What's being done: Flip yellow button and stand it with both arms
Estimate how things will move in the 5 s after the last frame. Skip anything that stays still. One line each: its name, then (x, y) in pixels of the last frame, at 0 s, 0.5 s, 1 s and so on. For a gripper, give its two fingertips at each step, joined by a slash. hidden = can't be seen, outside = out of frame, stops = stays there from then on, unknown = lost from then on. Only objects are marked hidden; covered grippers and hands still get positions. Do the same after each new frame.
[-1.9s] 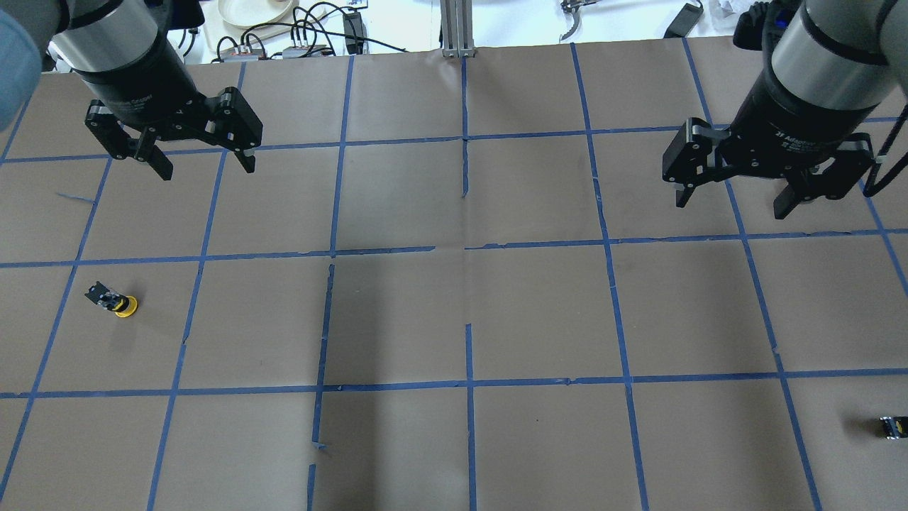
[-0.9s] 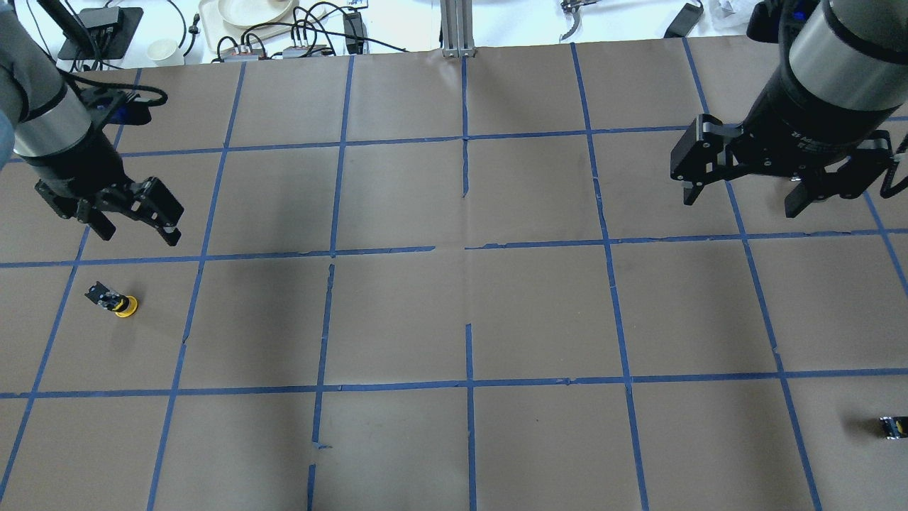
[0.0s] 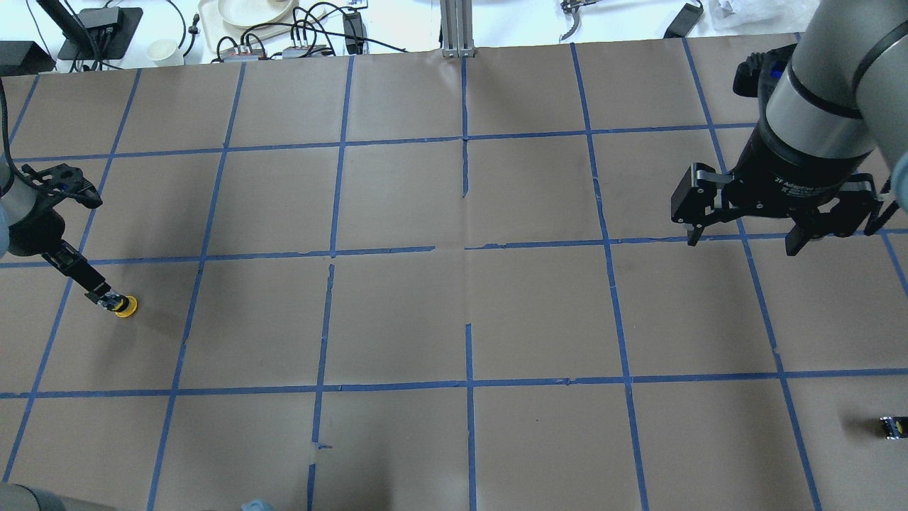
yellow push button: (112, 301) (112, 301) (112, 301) (112, 301) (112, 301) (112, 301) (117, 296) (137, 281) (232, 268) (354, 221) (460, 173)
robot's left gripper: (70, 263)/(103, 289) (85, 270)/(112, 299) (87, 274)/(113, 299) (95, 280)/(121, 301) (95, 282)/(120, 302) (97, 285)/(119, 302) (100, 284)/(113, 294) (122, 268)/(135, 277) (215, 256)/(224, 253) (348, 223)/(352, 210) (442, 175)/(441, 155)
robot's right gripper: (694, 237)/(785, 246) (681, 246)/(769, 258) (675, 238)/(760, 250) (673, 240)/(758, 252) (676, 242)/(762, 254) (674, 232)/(759, 245) (650, 217)/(729, 230) (660, 211)/(742, 222) (655, 215)/(734, 226) (606, 184)/(677, 212) (561, 146)/(617, 202)

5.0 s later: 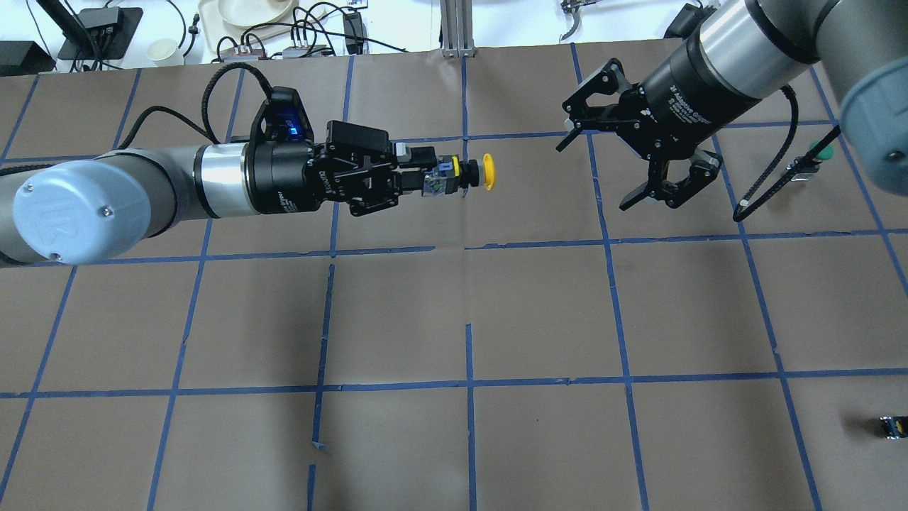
yellow push button: (458, 175) (487, 150) (492, 146) (492, 146) (492, 146) (492, 146) (492, 149) (493, 148) (544, 143) (625, 169) (709, 216)
robot's left gripper: (439, 178)/(438, 157) (470, 154)/(467, 131) (471, 153)/(468, 129) (471, 153)/(468, 129) (471, 153)/(468, 129) (471, 153)/(468, 130) (471, 154)/(468, 130) (470, 161)/(465, 127) (453, 171)/(445, 115) (409, 164)/(403, 107) (378, 178)/(385, 124)
robot's right gripper: (563, 148)/(619, 202) (536, 128)/(578, 201) (520, 120)/(558, 198) (513, 104)/(550, 183) (509, 116)/(542, 194) (499, 110)/(529, 190) (498, 135)/(513, 175) (499, 137)/(512, 172) (537, 128)/(550, 163) (625, 152)/(644, 180) (706, 202)/(731, 217)

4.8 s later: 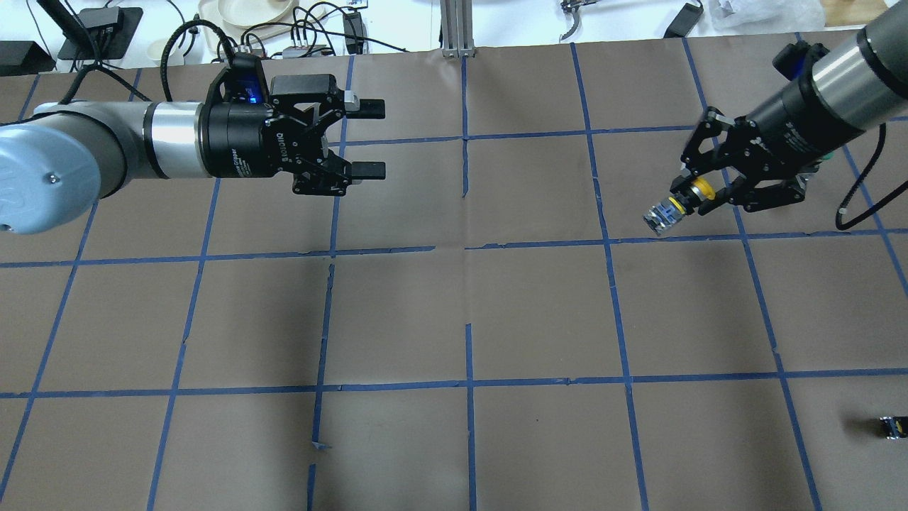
yellow push button: (678, 206) (768, 236) (818, 252) (830, 254) (841, 256) (844, 260) (840, 265) stops
robot's left gripper: (388, 169)/(388, 112) (345, 196)/(370, 152) (255, 191)/(306, 171) (198, 157)/(266, 150) (185, 161)/(258, 156) (189, 163)/(260, 158) stops
robot's right gripper: (676, 190)/(700, 208) (768, 217)/(792, 222) (809, 239)/(828, 230) (831, 253)/(842, 234) (836, 259)/(841, 238) (838, 265)/(842, 243) (834, 272)/(838, 247) (843, 281)/(854, 233) (861, 257)/(890, 219) (858, 200)/outside (785, 163)/(852, 155)

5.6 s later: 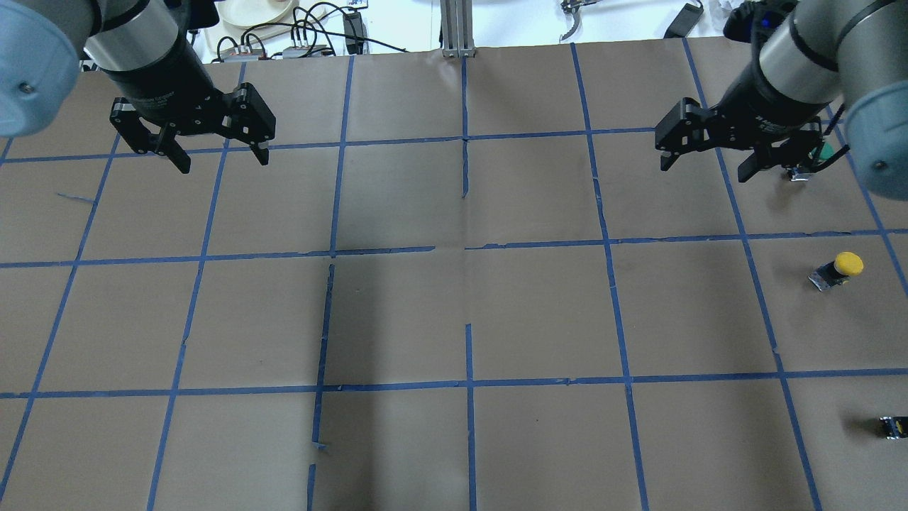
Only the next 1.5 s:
robot's right gripper: (669, 164)/(740, 175) (644, 179)/(722, 189) (655, 184)/(736, 192) (656, 183)/(737, 189)

